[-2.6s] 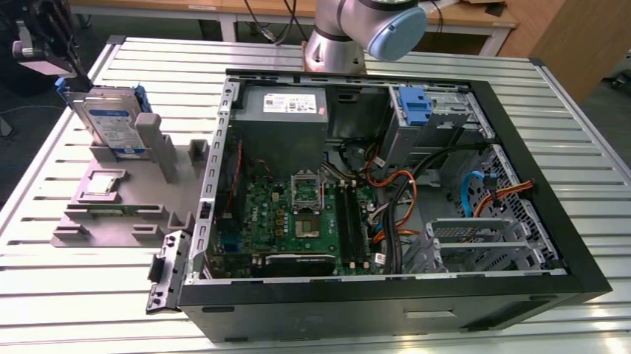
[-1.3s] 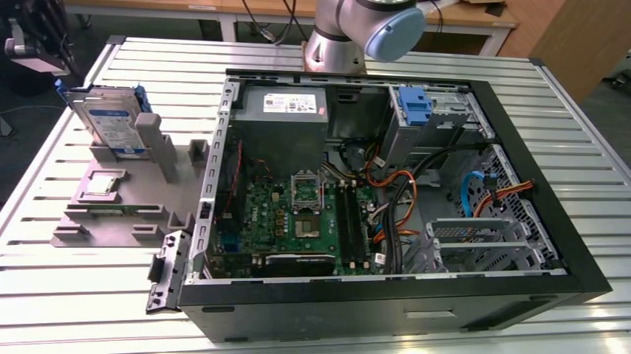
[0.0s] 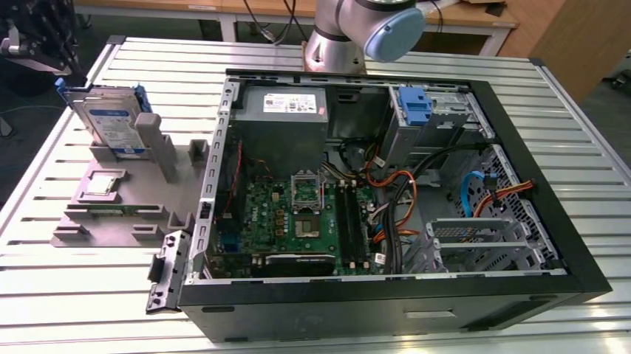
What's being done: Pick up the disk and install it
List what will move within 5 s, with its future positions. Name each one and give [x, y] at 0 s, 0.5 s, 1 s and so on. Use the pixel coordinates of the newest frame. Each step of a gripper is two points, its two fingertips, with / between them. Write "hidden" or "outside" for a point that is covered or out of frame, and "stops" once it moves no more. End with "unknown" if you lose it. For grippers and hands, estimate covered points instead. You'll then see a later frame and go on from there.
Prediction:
gripper: [80, 85]/[80, 85] [77, 84]/[77, 83] [78, 81]/[78, 81] [78, 81]/[78, 80] [76, 85]/[81, 76] [74, 88]/[82, 73] [71, 90]/[83, 69] [69, 91]/[83, 67] [69, 94]/[84, 70] [70, 97]/[85, 74] [71, 99]/[86, 76]

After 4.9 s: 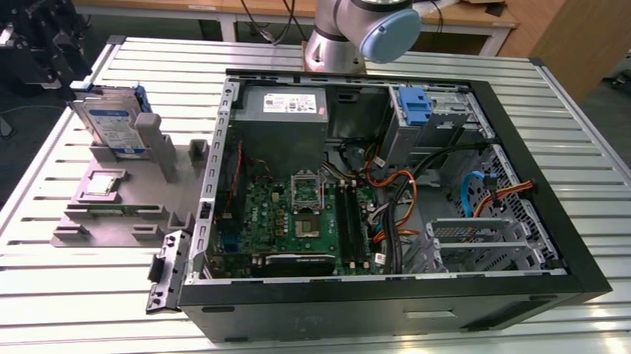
gripper: [71, 99]/[86, 76] [72, 98]/[87, 75] [74, 100]/[88, 77] [75, 101]/[89, 78] [76, 102]/[90, 79] [78, 105]/[92, 82] [79, 108]/[93, 86] [81, 112]/[94, 90] stops

